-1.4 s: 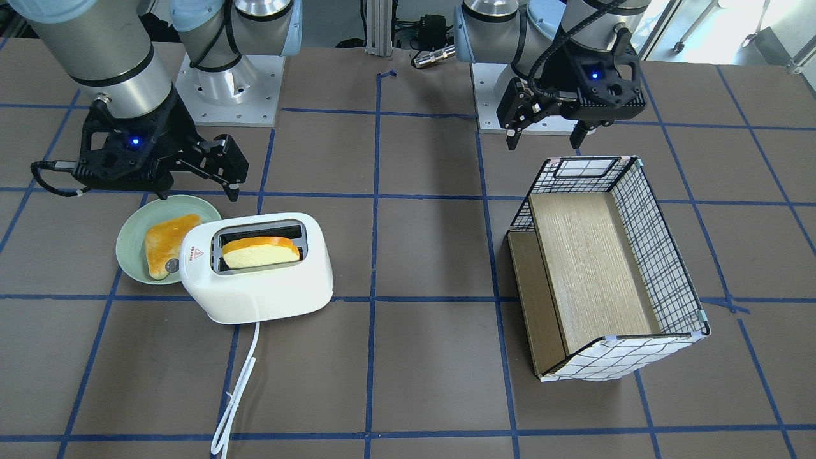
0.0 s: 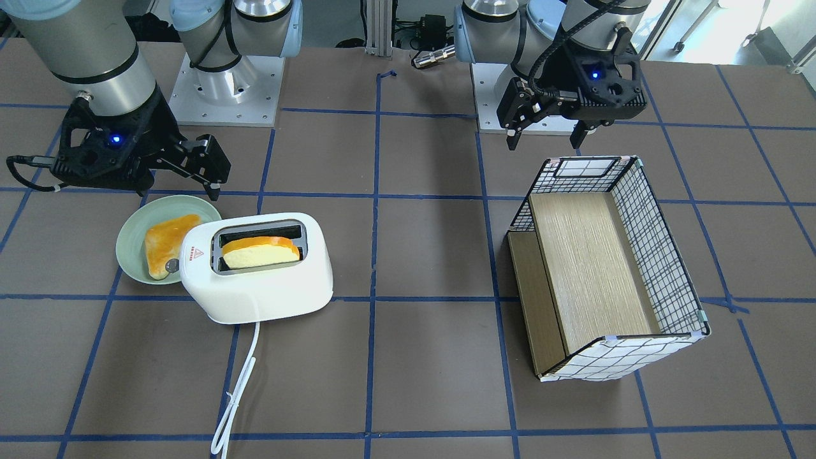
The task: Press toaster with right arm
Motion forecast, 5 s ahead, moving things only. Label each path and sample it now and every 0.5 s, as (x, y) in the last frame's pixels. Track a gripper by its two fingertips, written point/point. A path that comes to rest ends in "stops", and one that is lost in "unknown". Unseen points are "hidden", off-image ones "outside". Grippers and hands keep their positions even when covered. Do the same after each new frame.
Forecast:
robot's right gripper: (215, 196)/(150, 192) (215, 196)/(150, 191) (216, 192)/(152, 188) (216, 193)/(151, 188) (181, 207)/(123, 203) (134, 220)/(130, 220) (148, 241)/(148, 241) (161, 253)/(161, 253) (171, 260)/(170, 260) (177, 264)/(177, 264) (177, 268)/(177, 268)

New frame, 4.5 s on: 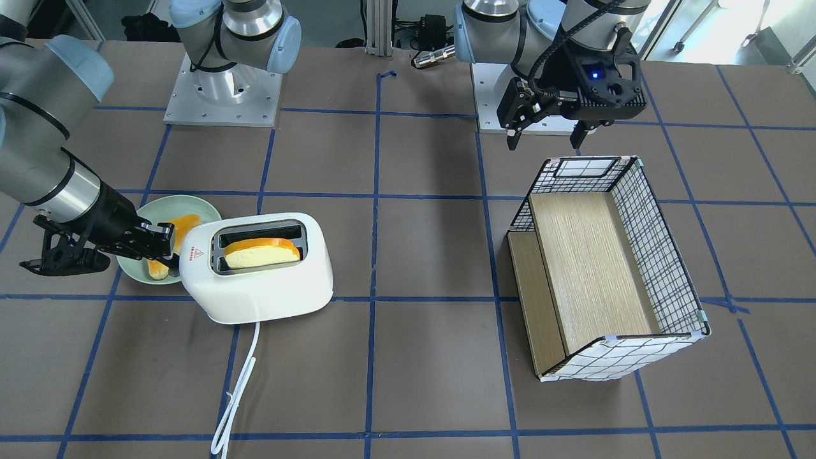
robot's right gripper: (177, 264)/(177, 264) (177, 268)/(177, 268) (179, 271)/(178, 271) (179, 272)/(179, 272) (180, 272)/(179, 272) (181, 272)/(181, 272) (171, 271)/(156, 272) (147, 242)/(96, 243) (129, 212)/(69, 210) (194, 204)/(132, 200) (230, 197)/(168, 192)

